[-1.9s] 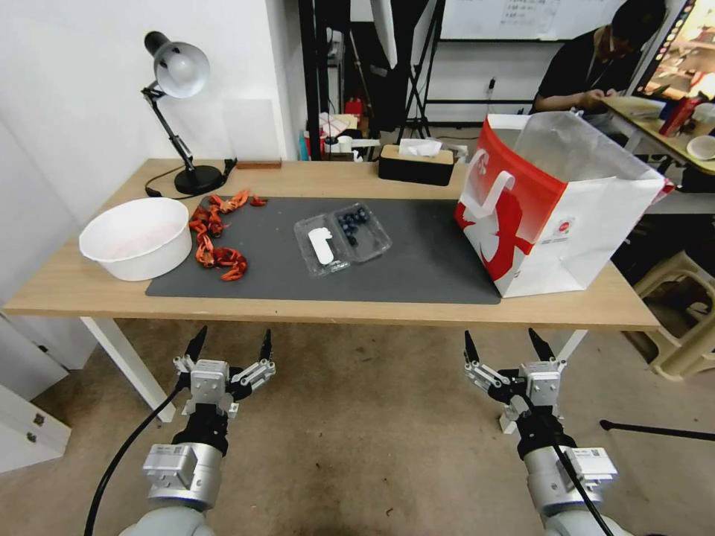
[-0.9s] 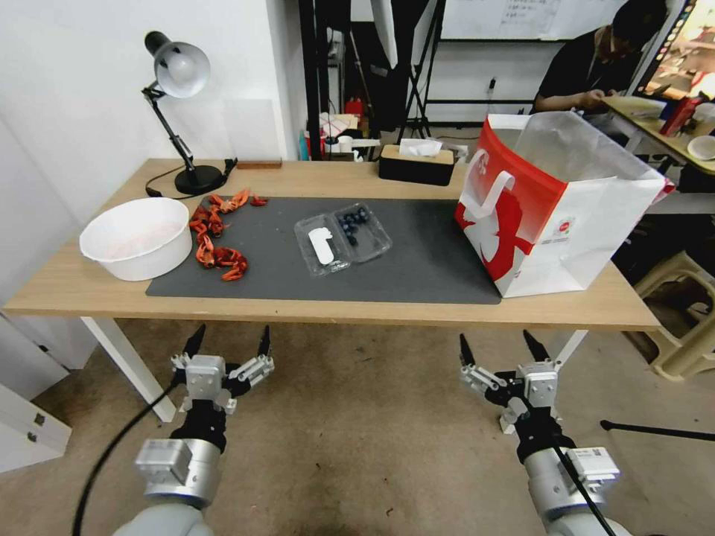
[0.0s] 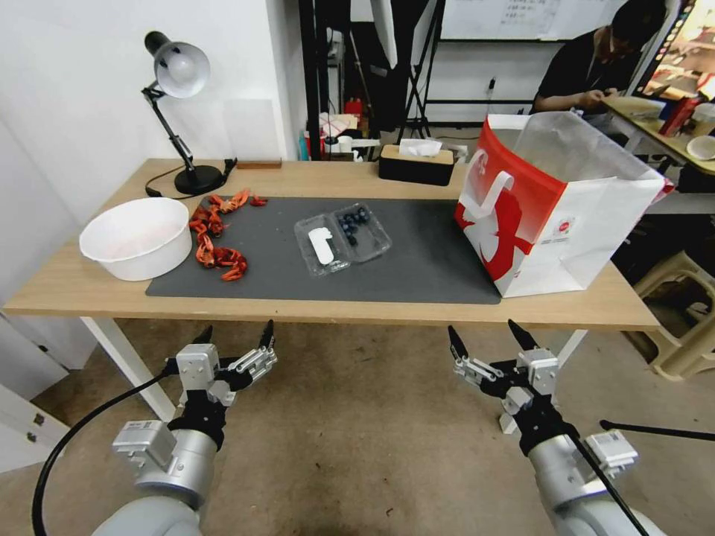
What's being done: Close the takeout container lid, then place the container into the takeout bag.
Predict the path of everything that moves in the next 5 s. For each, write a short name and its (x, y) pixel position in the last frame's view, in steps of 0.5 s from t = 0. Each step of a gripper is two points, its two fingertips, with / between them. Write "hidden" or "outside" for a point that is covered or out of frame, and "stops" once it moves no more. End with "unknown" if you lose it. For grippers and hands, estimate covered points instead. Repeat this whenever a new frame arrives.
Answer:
robot's left gripper: (214, 328)/(272, 323) (213, 333)/(271, 327) (210, 336)/(266, 329) (209, 343)/(265, 335) stops
robot's right gripper: (508, 322)/(451, 329) (469, 274)/(422, 282) (430, 234)/(388, 245) (412, 217)/(372, 228) (406, 220)/(368, 234) (406, 223)/(370, 235) (413, 227)/(376, 238) (423, 232)/(385, 241) (423, 240)/(383, 248) stops

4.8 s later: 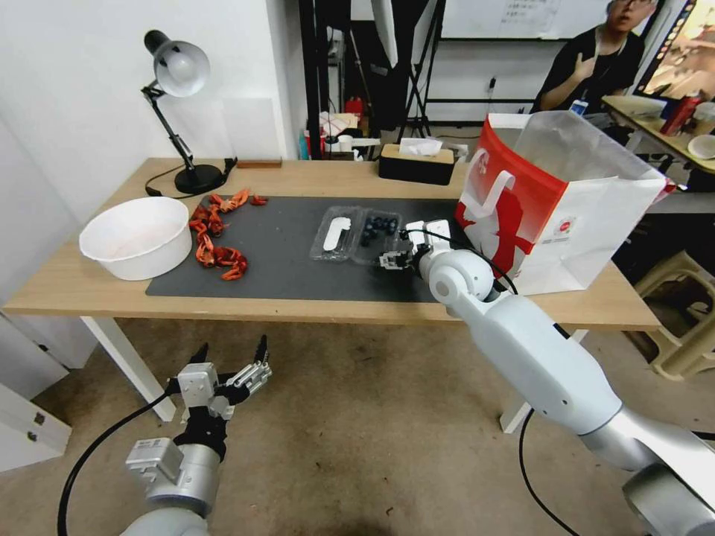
robot's left gripper: (210, 346)/(265, 337) (211, 344)/(266, 336) (212, 344)/(267, 337) (217, 342)/(271, 335) (221, 341)/(274, 335) (229, 335)/(280, 328) (271, 292)/(306, 277) (316, 263)/(340, 232) (333, 262)/(357, 227) (343, 264)/(367, 231) (344, 266)/(369, 234)
robot's right gripper: (421, 245)/(382, 253) (422, 239)/(383, 247) (430, 224)/(389, 231) (479, 273)/(429, 281) (509, 322)/(452, 327) (505, 332)/(448, 337) (486, 328)/(433, 337) (491, 336)/(435, 342) stops

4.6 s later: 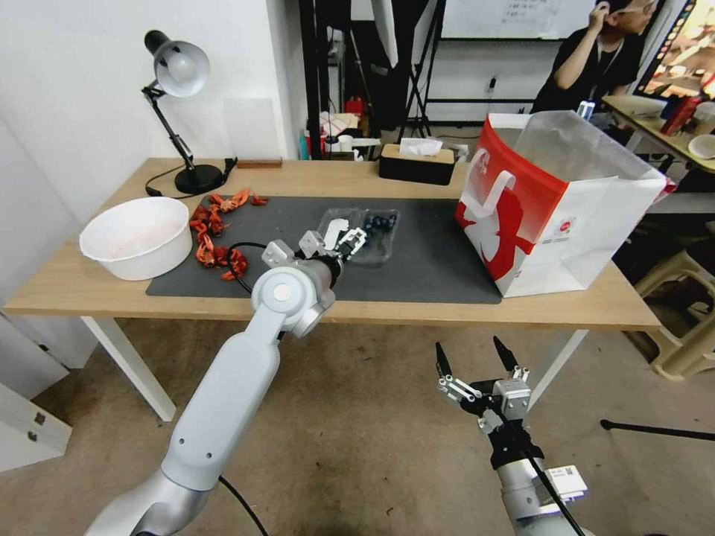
clear plastic blueberry container: (354, 236) (354, 236) (354, 236) (356, 236) (362, 232) (368, 230) (376, 231) stops
robot's left gripper: (344, 266)/(368, 233) (343, 266)/(368, 233) (339, 265)/(362, 232) (337, 261)/(359, 228) (340, 249)/(359, 216) (352, 235)/(374, 208) (388, 229)/(414, 203) (385, 243)/(405, 227) (387, 241)/(391, 237) (387, 240)/(387, 240) (386, 242)/(386, 242)
robot's right gripper: (493, 338)/(438, 345) (494, 340)/(439, 346) (493, 341)/(438, 348) (490, 343)/(435, 350) (488, 346)/(433, 353) (488, 347)/(433, 355) (491, 348)/(435, 356) (483, 322)/(435, 326) (488, 253)/(469, 232) (452, 239)/(431, 212) (426, 234)/(398, 212)

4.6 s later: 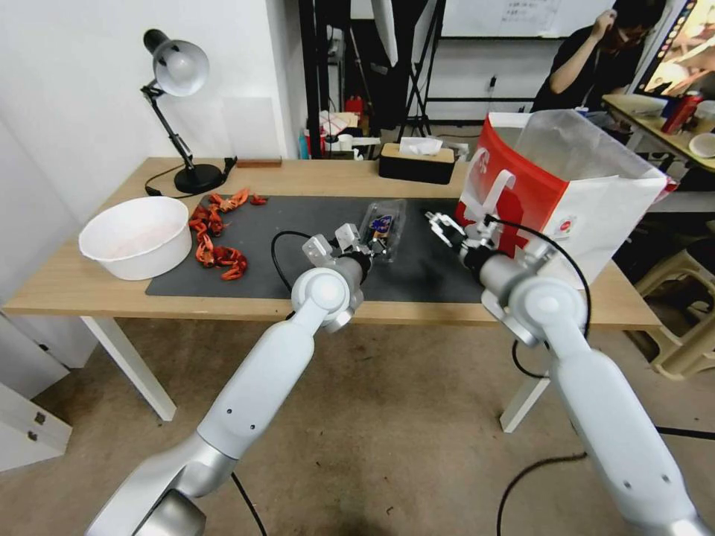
clear plastic blueberry container: (380, 231) (381, 231) (382, 231) (383, 232) (384, 233) (388, 227) (395, 217) (418, 185) (512, 90) (613, 92) hidden
robot's left gripper: (387, 240)/(387, 240) (385, 242)/(385, 242) (382, 241)/(383, 241) (383, 240)/(383, 240) (381, 241)/(381, 241) (375, 234)/(375, 234) (306, 246)/(313, 245) (240, 300)/(279, 303) (228, 319)/(277, 319) (231, 325)/(279, 324) (230, 325)/(278, 323)
robot's right gripper: (445, 236)/(423, 210) (423, 237)/(394, 216) (406, 241)/(376, 220) (400, 245)/(369, 225) (397, 244)/(379, 232) (389, 241)/(388, 240) (386, 236)/(386, 235) (414, 184)/(414, 184) (550, 77)/(550, 77) (629, 101)/(618, 100) (634, 106)/(587, 100)

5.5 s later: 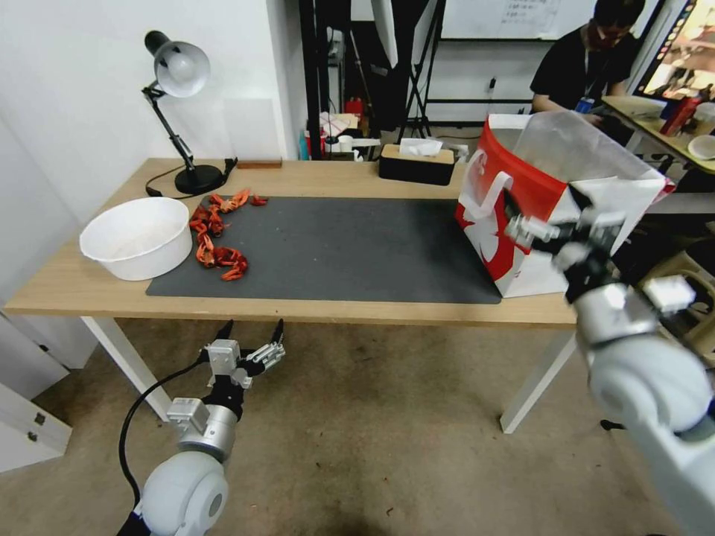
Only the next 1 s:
robot's left gripper: (235, 322)/(283, 321) (221, 326)/(271, 325) (215, 332)/(264, 330)
robot's right gripper: (575, 173)/(512, 180) (548, 308)/(489, 311) (543, 342)/(487, 341)

